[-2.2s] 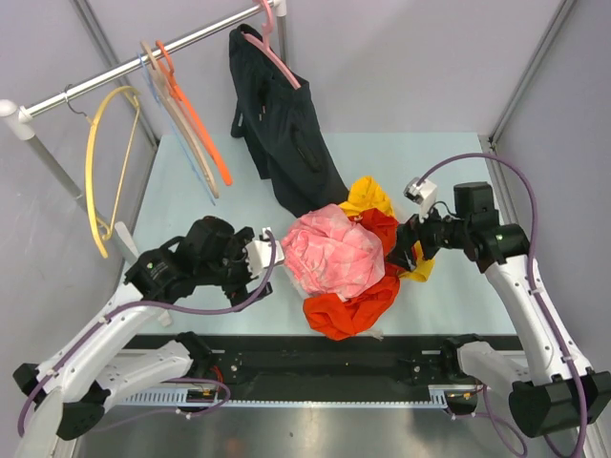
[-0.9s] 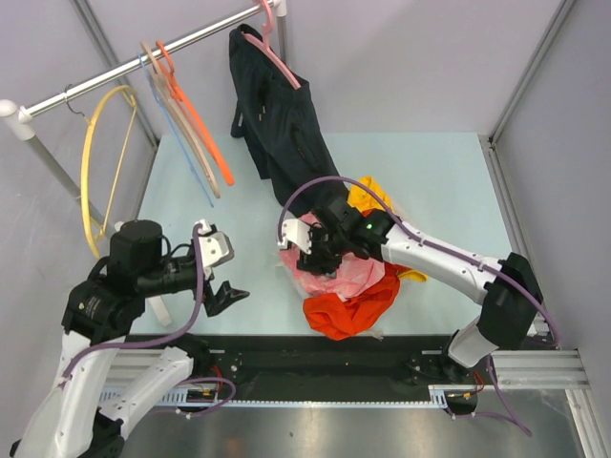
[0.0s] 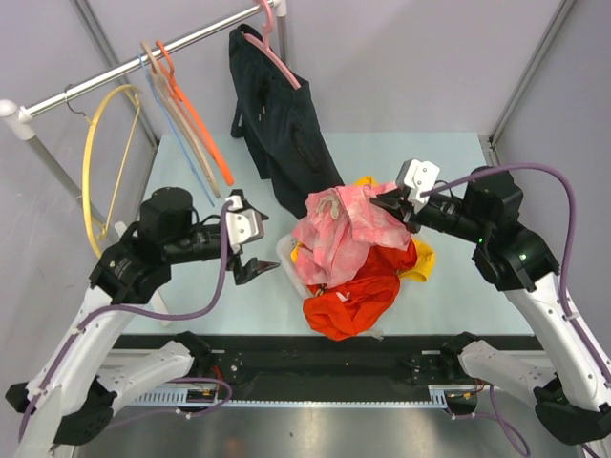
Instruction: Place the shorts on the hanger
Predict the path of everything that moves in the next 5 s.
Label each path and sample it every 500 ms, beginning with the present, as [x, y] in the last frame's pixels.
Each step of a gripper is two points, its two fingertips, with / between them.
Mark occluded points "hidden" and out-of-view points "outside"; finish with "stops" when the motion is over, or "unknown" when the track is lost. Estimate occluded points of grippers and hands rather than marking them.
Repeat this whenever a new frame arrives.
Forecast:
pink patterned shorts: [347, 232] [347, 242] [345, 251] [338, 250] [338, 251] [339, 252] [341, 250] [356, 247] [363, 264] [365, 264] [350, 216]
robot's left gripper: [270, 220]/[280, 263] [322, 207]/[326, 252] [349, 225]/[349, 247] [345, 235]/[345, 235] [352, 204]/[352, 204] [353, 205]/[353, 205] [348, 205]/[351, 209] [304, 223]/[316, 264] [324, 273]/[323, 309] [328, 298]/[328, 304] [310, 188]/[310, 188]
robot's right gripper: [372, 198]/[372, 198] [366, 224]/[366, 224] [356, 235]/[356, 235] [350, 235]/[354, 218] [374, 235]/[394, 197] [347, 236]/[368, 199] [374, 191]/[374, 191] [420, 200]/[420, 200] [419, 246]/[419, 246] [423, 248]/[423, 248] [441, 176]/[441, 176]

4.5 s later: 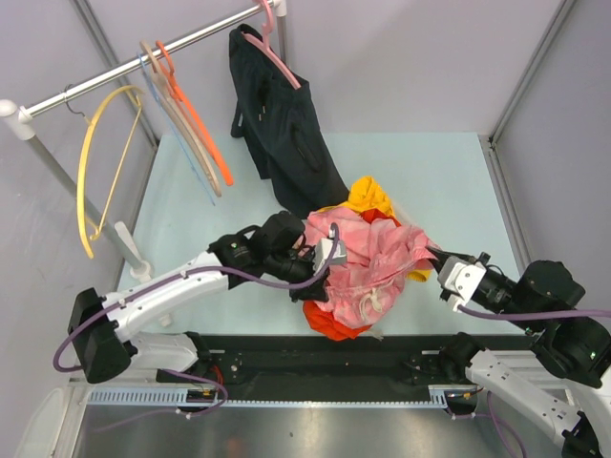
pink patterned shorts: [365, 264] [349, 211] [351, 196] [362, 230] [361, 258] [359, 266] [354, 265] stops
yellow hanger: [105, 164] [105, 164] [105, 164] [106, 164] [106, 164] [105, 164] [105, 164] [106, 164] [111, 162] [117, 159] [109, 150]
robot's left gripper: [328, 297]/[328, 299] [305, 180]/[305, 180] [262, 111]/[262, 111] [295, 158]/[295, 158] [301, 240]/[301, 240] [300, 257]/[302, 287] [236, 158]/[260, 196] [40, 194]/[106, 190] [59, 188]/[111, 181] [109, 186]/[135, 184] [124, 171]/[128, 171]
robot's right gripper: [424, 247]/[424, 247] [441, 169]/[441, 169] [464, 104]/[464, 104] [408, 146]/[408, 146] [390, 233]/[390, 232] [390, 279]/[397, 243] [390, 274]/[406, 236] [383, 266]/[401, 230] stops

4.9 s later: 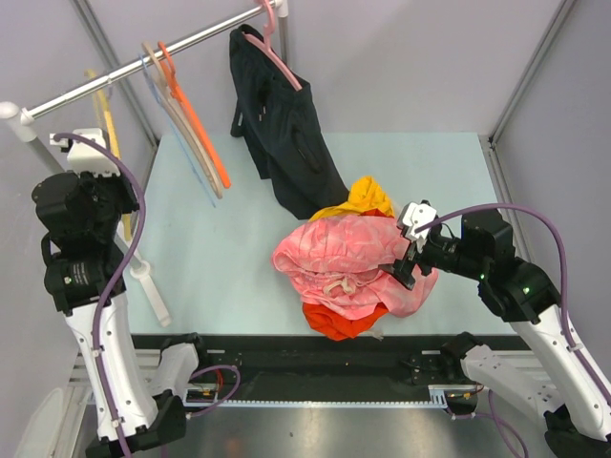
yellow hanger: [112, 150] [92, 153] [86, 163] [127, 216] [166, 251] [197, 240] [237, 233] [261, 202] [289, 195] [343, 179] [378, 147]
robot's left gripper: [124, 174]/[130, 174] [118, 171]/[123, 170] [104, 187]/[109, 187] [147, 241]/[152, 240] [168, 266]/[172, 267] [179, 274]/[183, 277] [214, 265]/[216, 268] [226, 242]/[228, 246] [249, 215]/[250, 218] [313, 199]/[315, 202] [386, 198]/[389, 202]
robot's right gripper: [379, 265]/[397, 227] [380, 264]/[397, 226] [380, 263]/[397, 226] [380, 262]/[398, 225] [382, 263]/[401, 225] [382, 262]/[401, 224] [377, 256]/[396, 218] [375, 243]/[394, 198] [368, 230]/[390, 187] [400, 221]/[433, 189] [421, 167]/[444, 163]

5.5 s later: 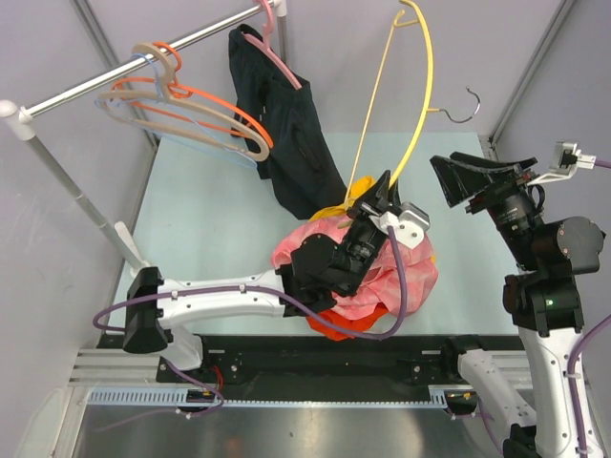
yellow hanger: [403, 111] [404, 130] [403, 160] [402, 191] [392, 235] [388, 244] [386, 246] [397, 250] [409, 260] [418, 270] [417, 277]
robot's left gripper: [392, 173]/[396, 176] [404, 185]/[408, 187] [387, 192]/[419, 225] [324, 186]/[340, 237] [345, 222]/[343, 258] [362, 249]/[361, 250] [345, 237]/[345, 238] [341, 228]/[343, 237] [287, 240]/[294, 262] [279, 242]/[288, 261] [278, 250]/[286, 266]
robot's right gripper: [434, 153]/[453, 151] [425, 135]/[438, 136] [440, 140]/[440, 140] [429, 210]/[430, 210] [417, 239]/[417, 238] [404, 261]/[404, 261] [399, 261]/[407, 227] [382, 237]/[383, 235] [419, 255]/[420, 251] [413, 261]/[413, 258] [412, 270]/[412, 267]

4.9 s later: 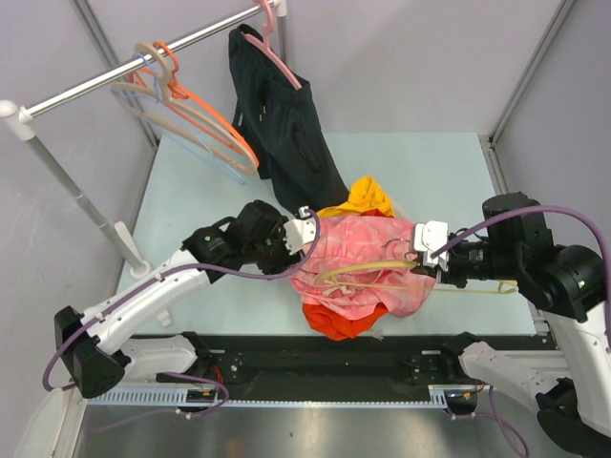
yellow hanger: [417, 275] [416, 279] [413, 260] [391, 251] [371, 248] [361, 251] [359, 253] [356, 255] [357, 241] [357, 225] [358, 214]
robot's left gripper: [278, 247]/[288, 266] [285, 255]/[285, 255] [292, 220]/[292, 220] [293, 209]/[293, 209] [305, 209]/[305, 209] [308, 206]/[321, 231] [264, 222]/[276, 262] [303, 252]/[303, 256] [299, 230]/[300, 234] stops
robot's right gripper: [412, 267]/[412, 263] [410, 275]/[410, 272] [409, 250]/[410, 247] [387, 234]/[389, 231] [363, 239]/[364, 236] [356, 243]/[357, 240] [353, 246]/[354, 243] [351, 248]/[352, 244] [389, 264]/[401, 232] [382, 286]/[390, 259] [393, 260]/[395, 254]

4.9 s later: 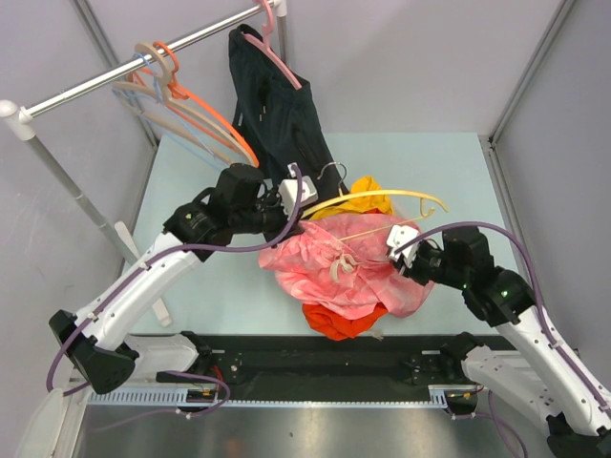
pink patterned shorts: [349, 263] [349, 262] [349, 261] [350, 261] [350, 261] [352, 259] [348, 261] [347, 262] [348, 265] [347, 263] [347, 242]
yellow hanger: [358, 214] [357, 212] [355, 202] [348, 190] [347, 219] [337, 221] [337, 221] [338, 225] [345, 233] [351, 229] [351, 193]
robot's left gripper: [301, 227]/[303, 230] [301, 226]/[303, 230] [300, 222]/[302, 225] [289, 215]/[291, 219] [284, 221]/[286, 226] [283, 212]/[285, 216] [288, 211]/[289, 216] [287, 214]/[288, 218] [292, 218]/[293, 223] [275, 210]/[280, 230] [235, 168]/[261, 207]
robot's right gripper: [391, 261]/[394, 254] [394, 255]/[398, 246] [395, 243]/[396, 243] [429, 234]/[429, 234] [438, 220]/[438, 220] [445, 214]/[445, 214] [418, 219]/[434, 208] [411, 216]/[433, 187] [372, 240]/[377, 216] [377, 236]/[378, 233] [383, 205]/[385, 202]

